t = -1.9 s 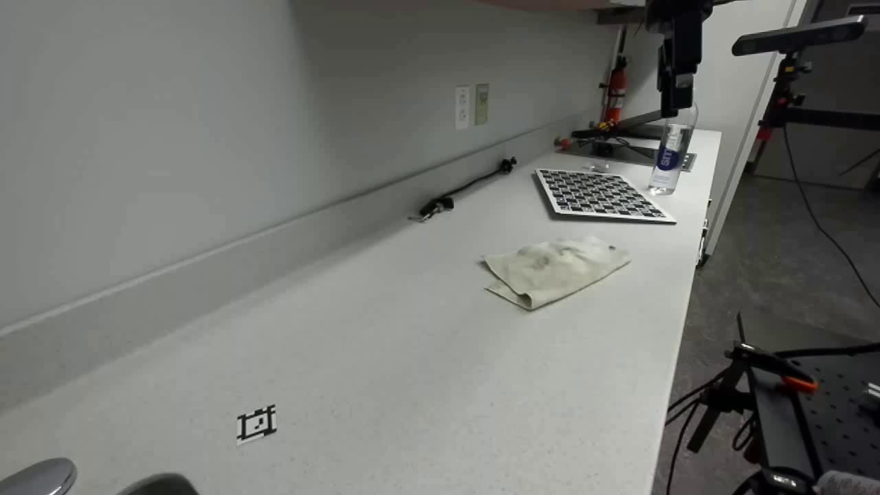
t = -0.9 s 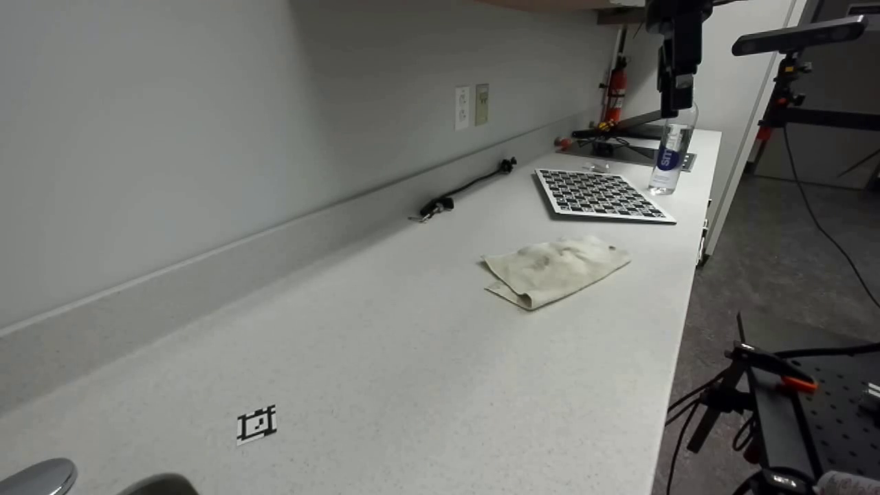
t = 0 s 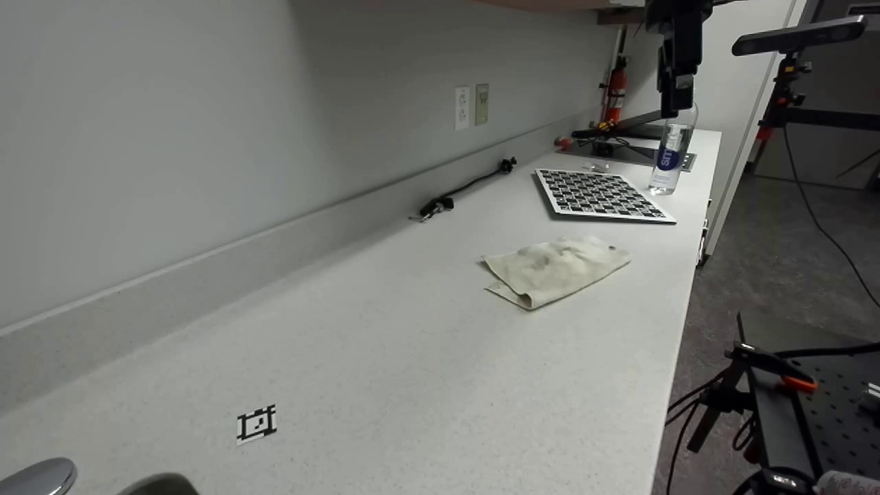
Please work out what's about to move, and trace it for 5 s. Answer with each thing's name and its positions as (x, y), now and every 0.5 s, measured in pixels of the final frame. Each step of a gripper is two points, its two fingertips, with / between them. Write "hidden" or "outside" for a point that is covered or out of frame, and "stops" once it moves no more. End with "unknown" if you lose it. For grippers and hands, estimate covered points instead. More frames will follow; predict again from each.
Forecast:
gripper: (672, 118)/(683, 111) (678, 131)/(690, 128) (656, 164)/(659, 174) (611, 169)/(600, 184) (606, 171)/(592, 186) (607, 180)/(593, 194) (608, 195)/(591, 209) (604, 211)/(585, 222) (605, 230)/(586, 242) (599, 236)/(581, 248) (585, 236)/(569, 247)

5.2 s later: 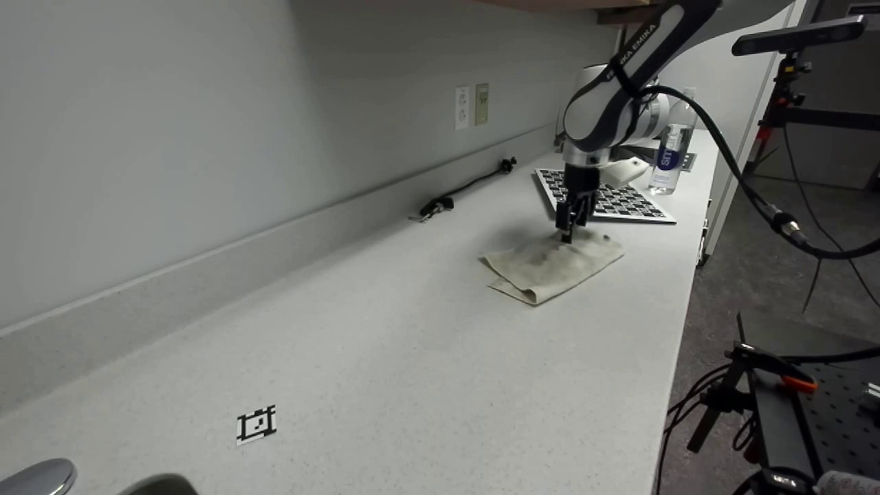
off-white cloth: (554, 264) (551, 260) (550, 257) (543, 261) (536, 264) stops
gripper: (580, 236)/(568, 244) (572, 235)/(571, 236) (562, 228)/(561, 229) (550, 239)/(549, 240) (537, 242)/(536, 243) (540, 258)/(539, 260) (540, 280)/(539, 282) (539, 270)/(534, 288) (534, 249)/(526, 280) (535, 225)/(526, 253) (555, 215)/(545, 233)

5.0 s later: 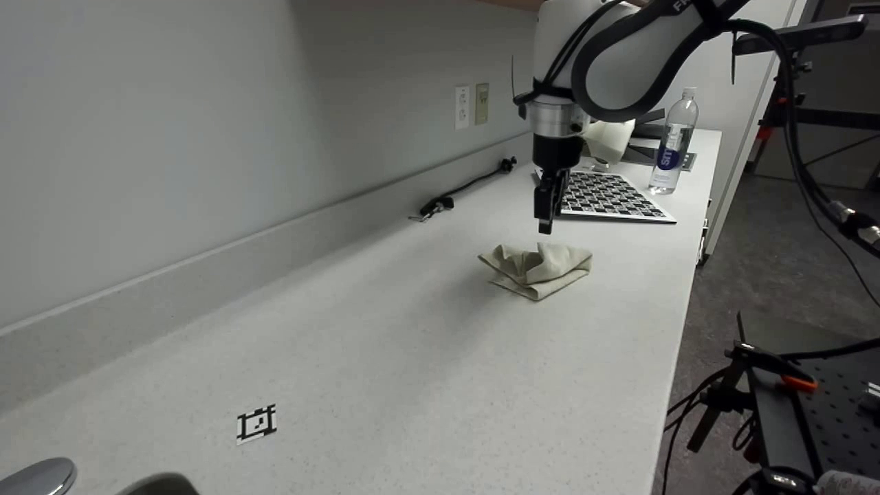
gripper: (555, 215)/(545, 233) (559, 224)/(557, 227) (555, 243)/(554, 244) (545, 250)/(545, 250) (552, 243)/(551, 243) (550, 235)/(550, 235) (549, 229)/(549, 229) (549, 244)/(549, 245) (547, 257)/(547, 258) (543, 261)/(542, 262) (536, 264)/(536, 264)

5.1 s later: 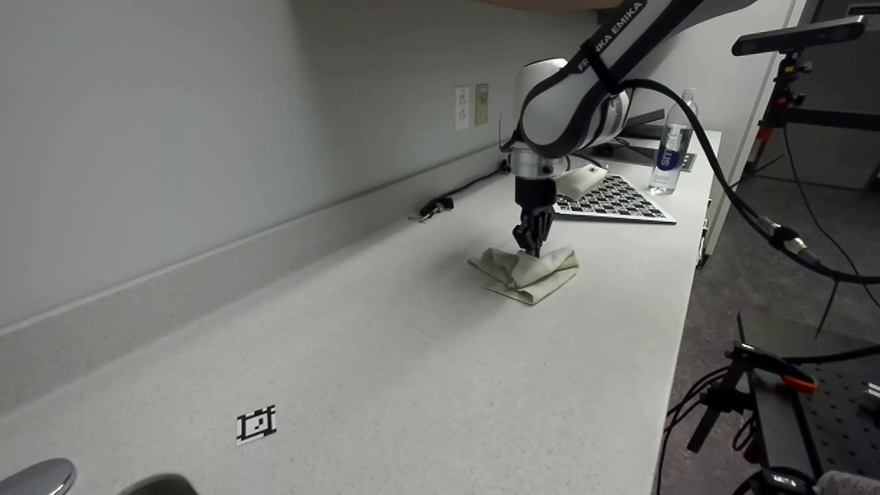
off-white cloth: (525, 274) (525, 276) (525, 278) (523, 283) (517, 297) (512, 310) (509, 322) (500, 334) (485, 345) (470, 356) (454, 365)
gripper: (534, 265)/(534, 265) (533, 269)/(533, 269) (534, 270)/(533, 271) (532, 270)/(532, 270) (522, 285)/(522, 285) (518, 296)/(518, 296) (512, 307)/(512, 308) (503, 315)/(503, 315) (488, 325)/(488, 326) (469, 334)/(469, 335) (449, 341)/(449, 342)

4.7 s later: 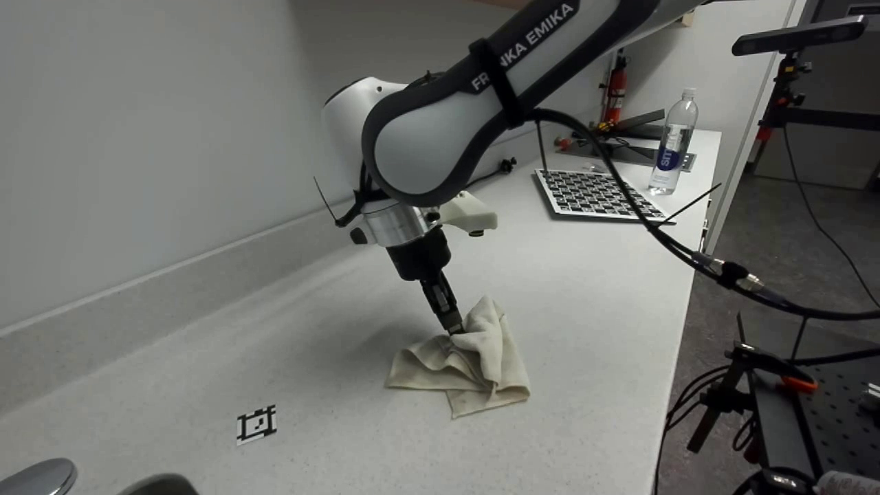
off-white cloth: (463, 362) (447, 368) (445, 368) (446, 369) (449, 370) (453, 373) (453, 368) (421, 341) (394, 311) (390, 298) (407, 296)
gripper: (460, 338)/(461, 338) (441, 343)/(442, 344) (440, 342)/(441, 342) (441, 342)/(441, 342) (443, 343)/(444, 343) (461, 351)/(462, 352) (468, 351)/(468, 351) (439, 328)/(439, 328) (407, 299)/(407, 299) (405, 290)/(405, 291) (424, 290)/(424, 290)

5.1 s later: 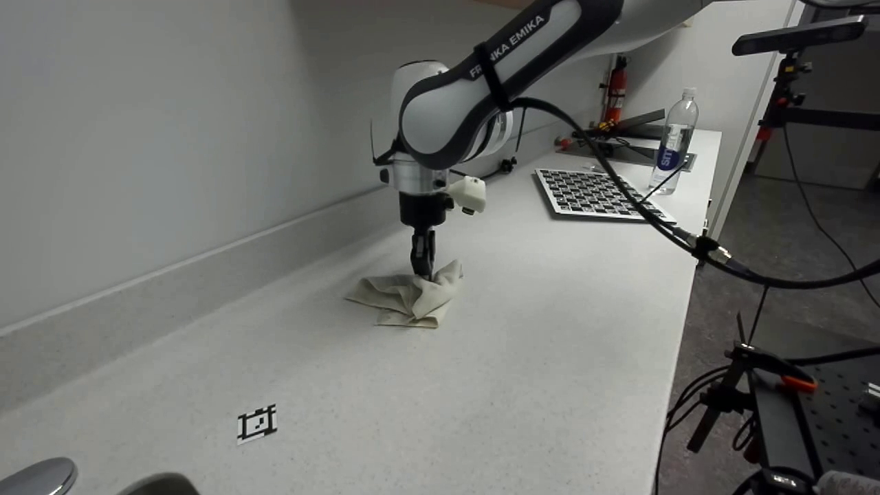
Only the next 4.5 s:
off-white cloth: (410, 296) (443, 302) (481, 319) (496, 325) (467, 310) (418, 296) (388, 289) (392, 289) (425, 299) (475, 326)
gripper: (428, 290)/(427, 290) (460, 296)/(460, 296) (510, 317)/(510, 317) (526, 324)/(526, 324) (493, 307)/(493, 308) (431, 288)/(431, 288) (397, 282)/(397, 282) (404, 282)/(404, 283) (442, 291)/(442, 291) (491, 318)/(491, 318)

